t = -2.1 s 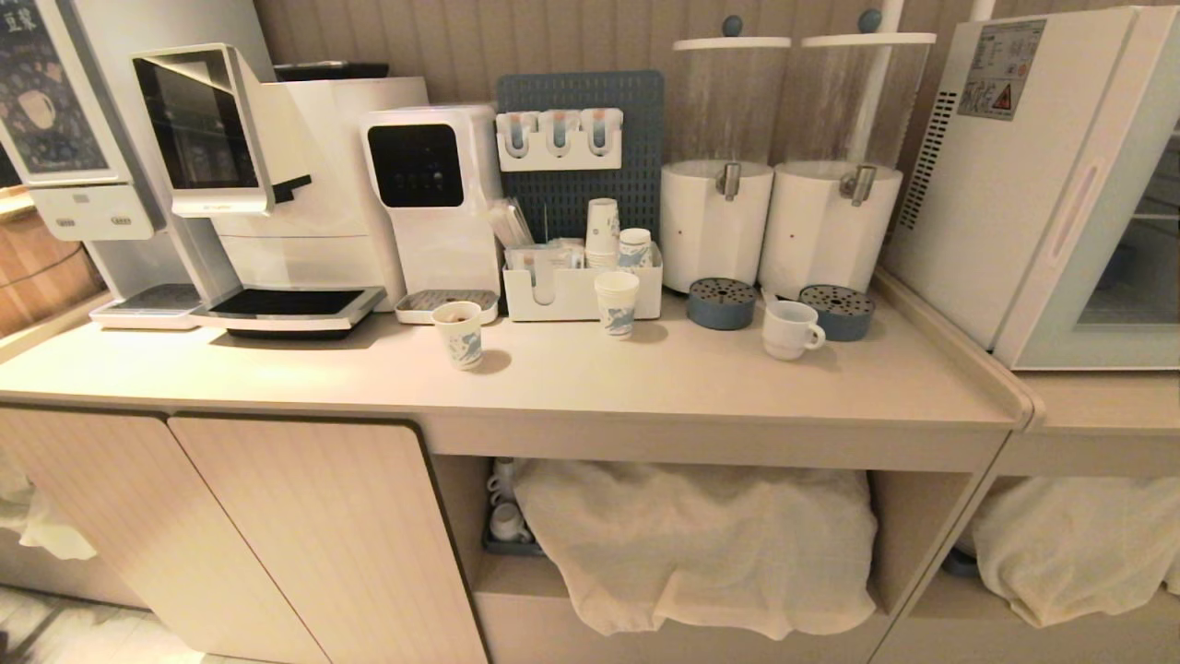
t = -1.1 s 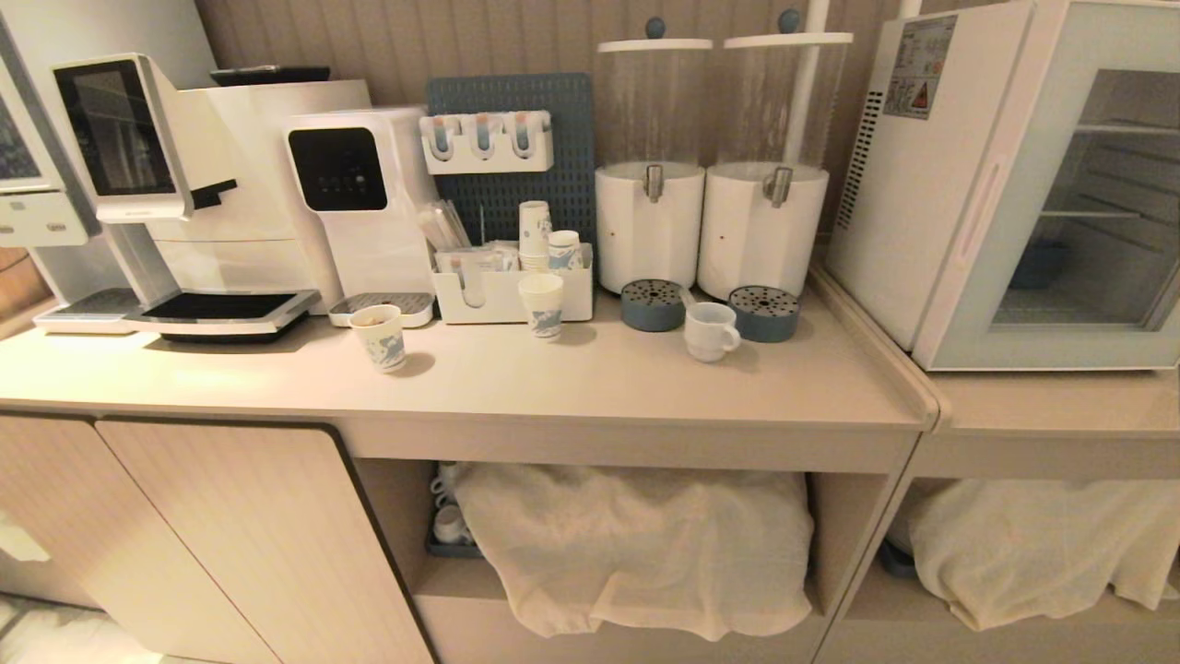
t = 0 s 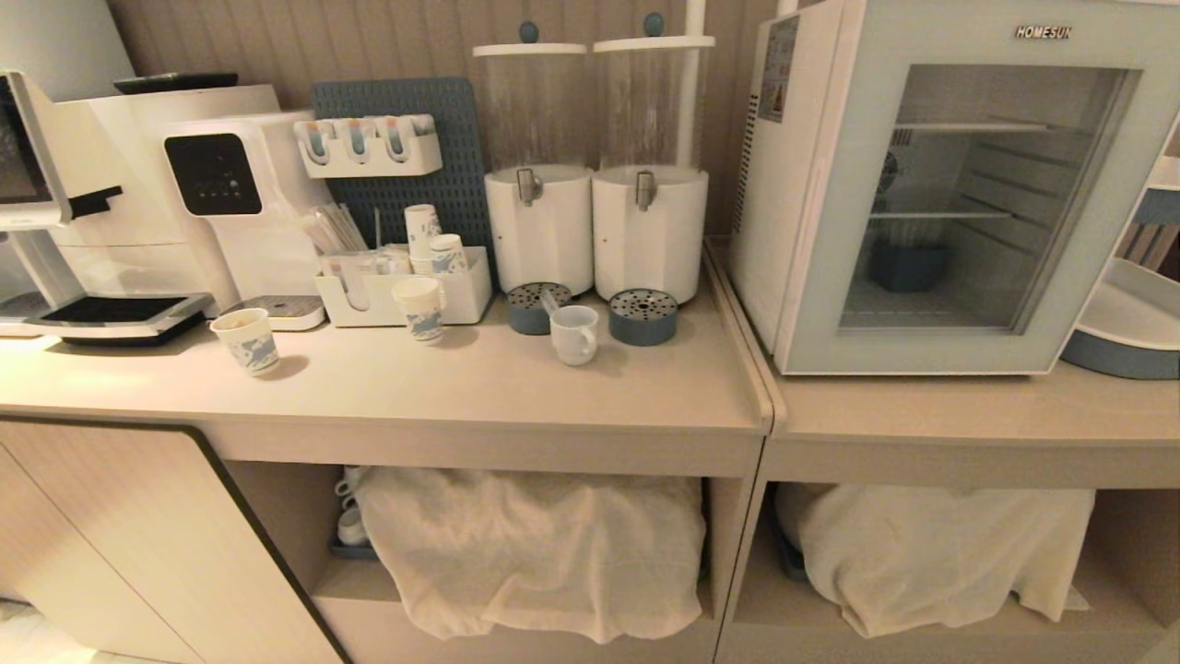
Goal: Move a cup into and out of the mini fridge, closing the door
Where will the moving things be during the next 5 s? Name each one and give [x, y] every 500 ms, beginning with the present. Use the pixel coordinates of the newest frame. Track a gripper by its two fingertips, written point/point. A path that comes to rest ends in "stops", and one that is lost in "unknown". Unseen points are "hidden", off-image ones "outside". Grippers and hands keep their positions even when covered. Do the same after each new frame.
mini fridge glass door: [979, 186] [910, 186] [829, 186] [749, 186] [694, 187] [684, 195] [696, 206] [704, 214] stops
white mug with handle: [575, 334] [513, 336] [451, 337] [392, 338] [354, 338] [333, 349] [317, 367] [306, 380] stops

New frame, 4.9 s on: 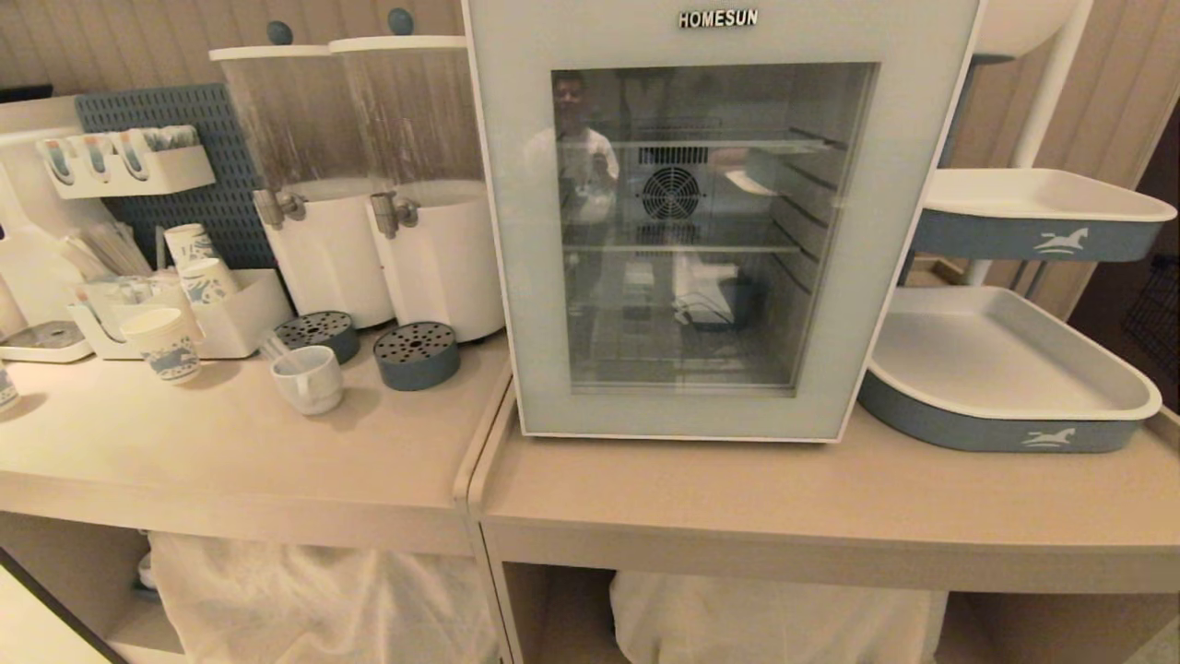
robot's left gripper: outside outside [274, 220]/[275, 219] [349, 299]/[350, 316] [397, 276]/[385, 306] [449, 270]/[433, 306] [488, 269]/[481, 306] [496, 266]/[493, 303] [502, 262]/[498, 298] [505, 260]/[499, 295] [508, 268]/[500, 306]

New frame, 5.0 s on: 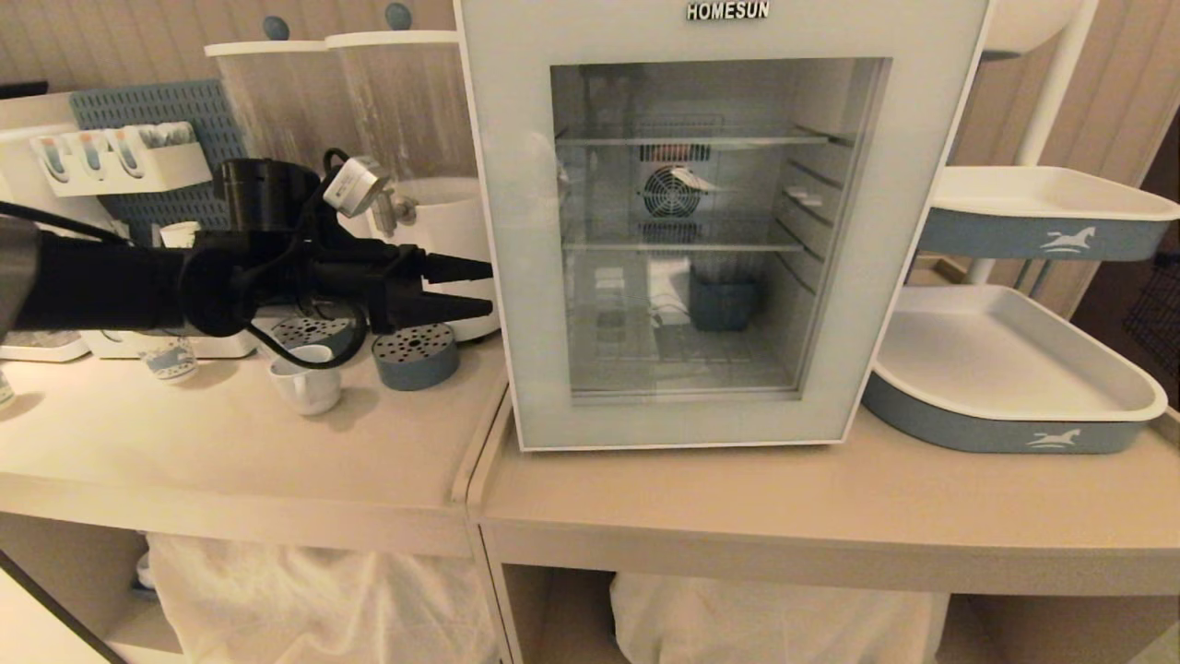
mini fridge glass door: [708, 216] [713, 218] [732, 225] [804, 253] [994, 305] [1051, 313] [1045, 321] stops
robot's left gripper: [508, 268]/[500, 306] [512, 276]/[502, 316] [530, 302]/[516, 349] [566, 326]/[553, 402] [681, 402]/[698, 583] [600, 430]/[648, 597] [460, 417]/[519, 542] [347, 494]/outside [223, 568]/outside [177, 577]/outside [157, 620]/outside

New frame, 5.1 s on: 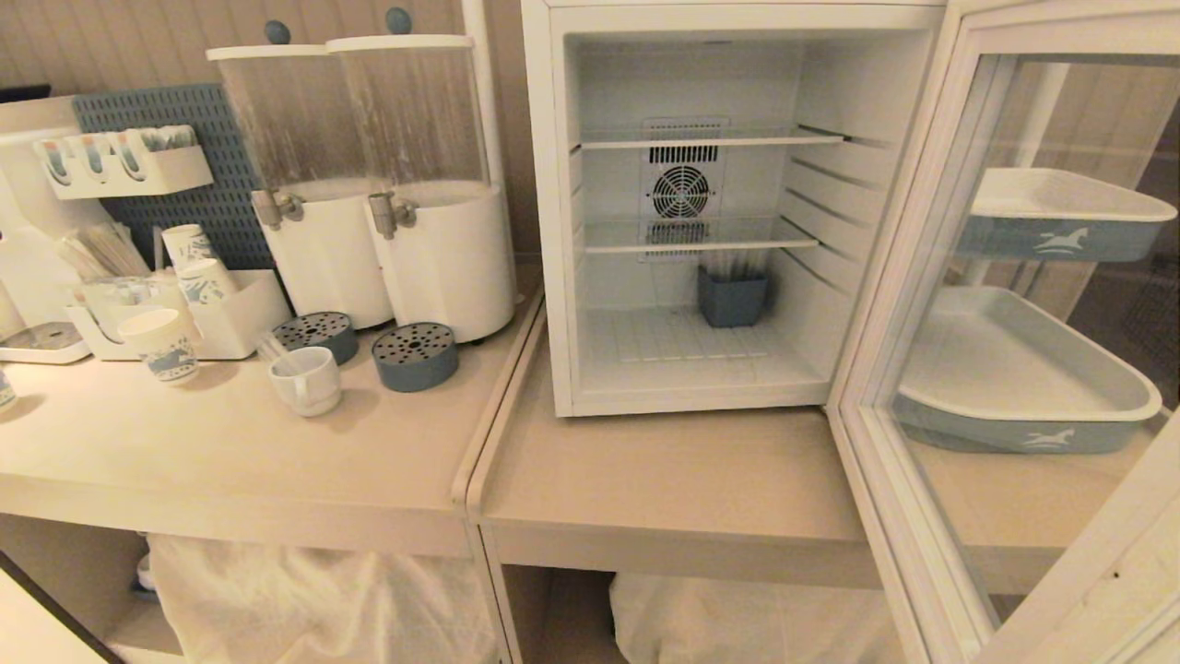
mini fridge glass door: [1042, 323] [1042, 323] [1042, 323] [1042, 323] [1033, 318] [1011, 305] [961, 260] [936, 245] [953, 243] [1021, 243] [1067, 243]
white mug with handle: [306, 380] [306, 380] [306, 380] [306, 380] [312, 374] [325, 359] [352, 328] [365, 319] [372, 317] [429, 317] [486, 316]
robot's left gripper: [133, 646]/outside outside outside outside outside outside outside stops

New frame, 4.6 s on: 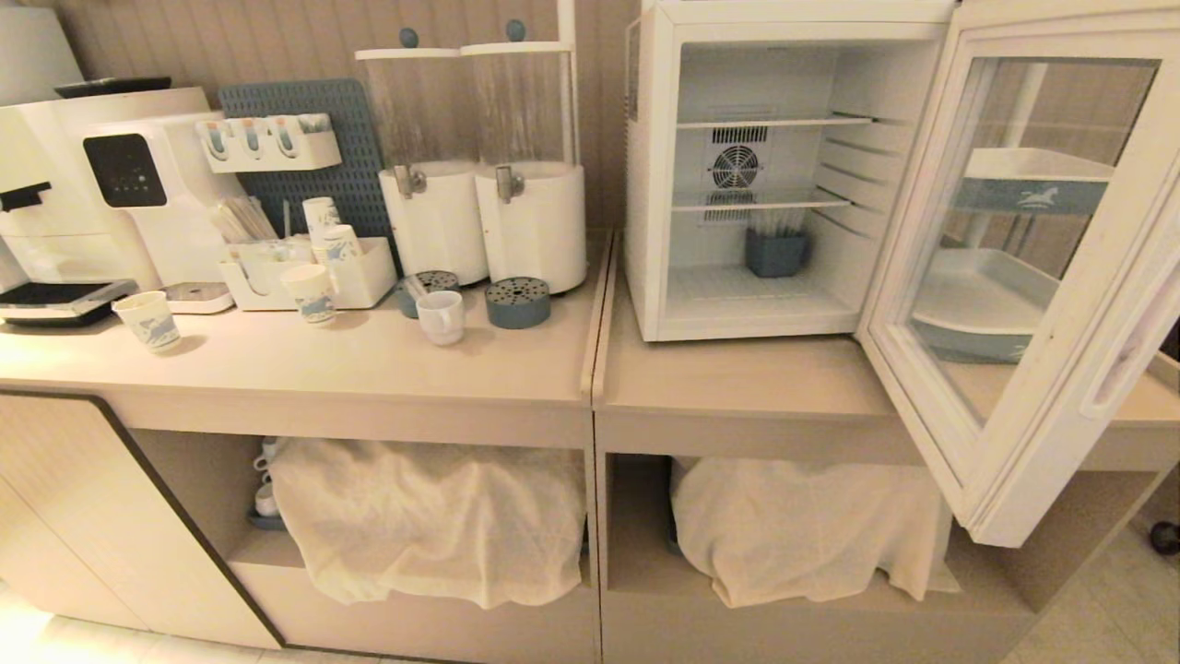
mini fridge glass door: [1034, 243] [1075, 243] [1112, 249] [1138, 270] [1156, 299] [1168, 320] hidden hidden hidden hidden hidden
white mug with handle: [441, 317] [497, 316] [554, 315] [614, 313] [671, 312] [716, 311] [737, 321] [756, 349] [778, 381] [787, 397] [787, 397]

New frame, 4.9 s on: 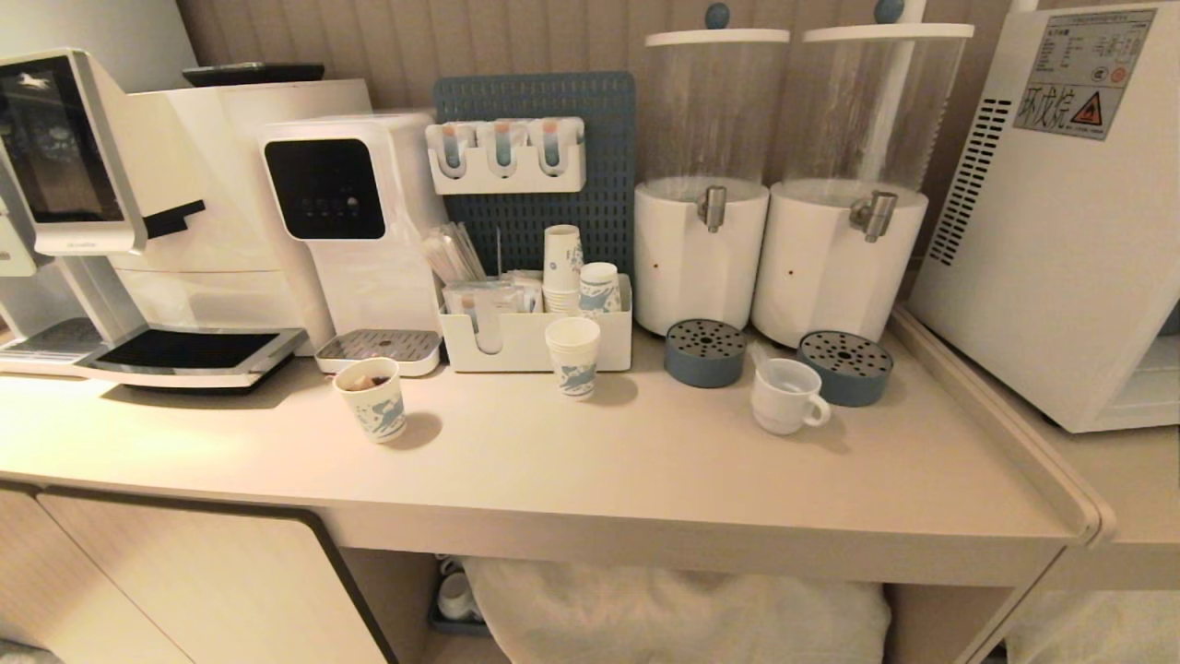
robot's right gripper: outside outside outside [992, 467]/[994, 466] [899, 453]/[910, 446] [825, 457]/[863, 427] [796, 447]/[842, 414] [785, 424]/[834, 391] [769, 414]/[819, 380] [760, 414]/[808, 380] [753, 419]/[801, 385]

